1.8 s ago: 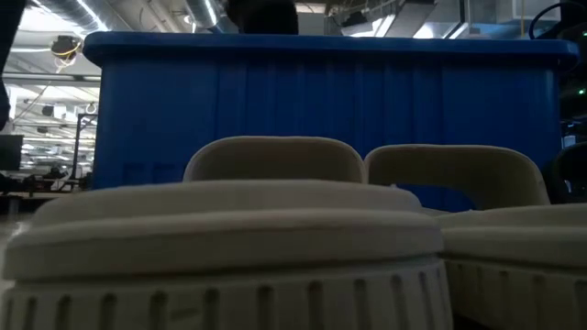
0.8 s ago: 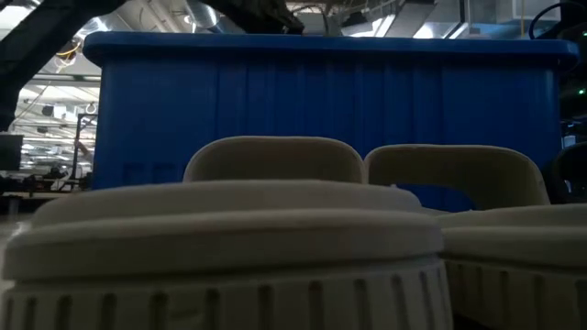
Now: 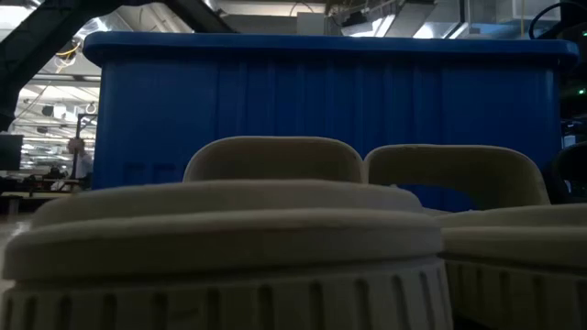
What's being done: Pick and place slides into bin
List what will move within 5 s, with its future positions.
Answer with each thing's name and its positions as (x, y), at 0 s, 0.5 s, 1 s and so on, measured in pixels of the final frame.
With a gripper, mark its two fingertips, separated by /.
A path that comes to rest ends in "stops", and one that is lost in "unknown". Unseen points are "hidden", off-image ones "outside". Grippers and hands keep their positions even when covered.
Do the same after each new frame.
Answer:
white slide sandal: (235, 244) (235, 244) (235, 244) (235, 244) (235, 244) (235, 244) (235, 244) (210, 243) (204, 243) stops
blue plastic bin: (328, 131) (328, 131) (328, 131) (328, 131) (328, 131) (328, 131) (328, 131) (315, 128) stops
left gripper: (284, 156)/(295, 156) (281, 158)/(298, 158) (277, 159)/(301, 159) (275, 152)/(303, 152) (275, 120)/(303, 120) (279, 73)/(306, 73) (282, 33)/(298, 17) (186, 33)/(196, 25) (143, 34)/(153, 30) (120, 33)/(131, 31) (105, 37)/(117, 34)

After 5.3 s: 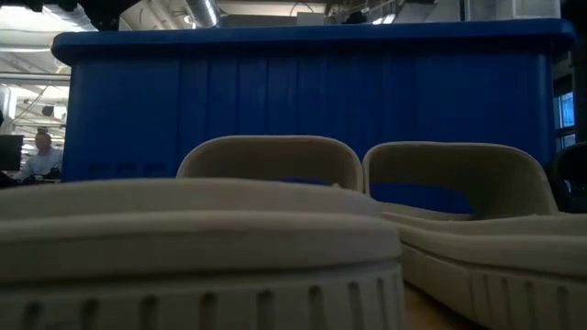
white slide sandal: (484, 233) (484, 233) (484, 233) (484, 233) (484, 233) (484, 233) (484, 232) (481, 219) (477, 169) (472, 119) (449, 69)
white slide sandal: (204, 243) (204, 243) (204, 243) (204, 243) (204, 243) (204, 243) (204, 243) (202, 241) (196, 242) (190, 242) (187, 242)
left gripper: (103, 42)/(116, 39) (101, 39)/(145, 7) (138, 26)/(144, 19) (133, 30)/(140, 26) (127, 35)/(134, 32) stops
right gripper: outside outside (382, 11)/(389, 11) (410, 70)/(437, 68) (434, 111)/(483, 114) (442, 143)/(487, 175) (432, 156)/(457, 183) (421, 147)/(432, 167) (429, 104)/(439, 122) (436, 61)/(445, 77) (427, 2)/(436, 11)

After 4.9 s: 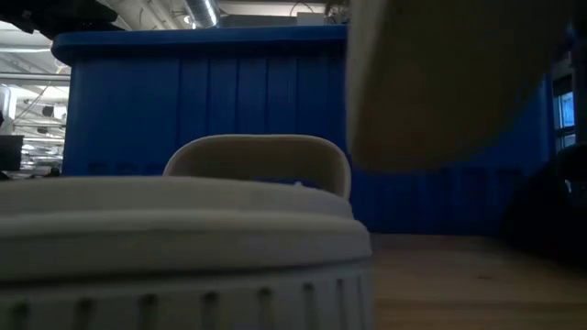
white slide sandal: (449, 69) hidden (347, 18) hidden hidden hidden hidden hidden hidden hidden hidden
left gripper: (127, 37)/(134, 33) (127, 37)/(134, 33) (127, 40)/(134, 37) (127, 44)/(134, 40) (138, 44)/(145, 40) (144, 44)/(151, 40) stops
right gripper: (427, 2)/(436, 11) outside (343, 15)/(352, 16) (344, 64)/(353, 66) (344, 100)/(353, 103) (347, 128)/(357, 131) (349, 137)/(358, 139) (349, 138)/(358, 140) (344, 138)/(364, 140) (341, 119)/(366, 122) (339, 73)/(365, 77)

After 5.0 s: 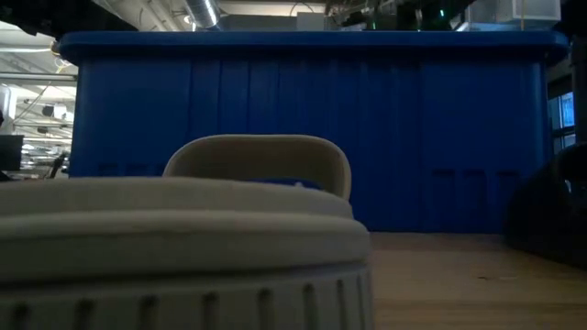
white slide sandal: (187, 242) (187, 242) (187, 242) (187, 242) (187, 242) (213, 242) (257, 243) (287, 196) (313, 138) (281, 100) (225, 81)
right gripper: (339, 73)/(365, 77) (331, 27)/(350, 26) outside outside (284, 126)/(310, 131) (283, 133)/(303, 144) (282, 144)/(292, 164) (284, 123)/(293, 143) (288, 94)/(296, 110) (268, 50)/(277, 63) (240, 7)/(249, 18)

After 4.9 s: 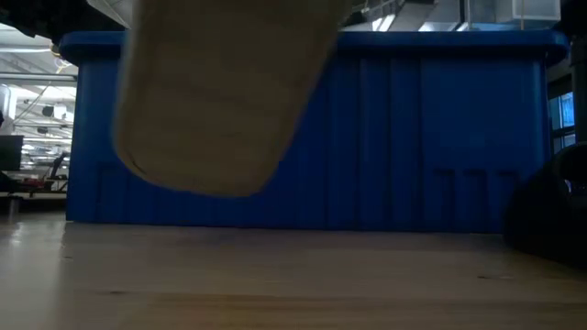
white slide sandal: (225, 81) hidden (255, 7) (301, 37) hidden hidden hidden hidden hidden hidden hidden
right gripper: (240, 7)/(249, 18) outside (252, 2)/(261, 4) (295, 37)/(305, 39) (307, 73)/(316, 75) (321, 96)/(330, 99) (335, 128)/(344, 131) (339, 147)/(349, 149) (339, 156)/(349, 159) (333, 157)/(356, 160) (332, 145)/(358, 148)

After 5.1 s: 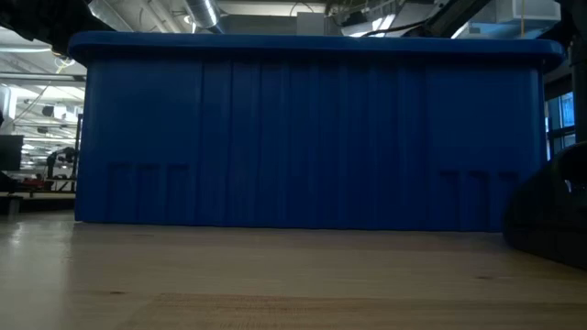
right gripper: (332, 142)/(358, 145) (332, 142)/(358, 145) (332, 142)/(358, 145) (332, 139)/(357, 142) (329, 124)/(355, 126) outside outside outside outside outside outside

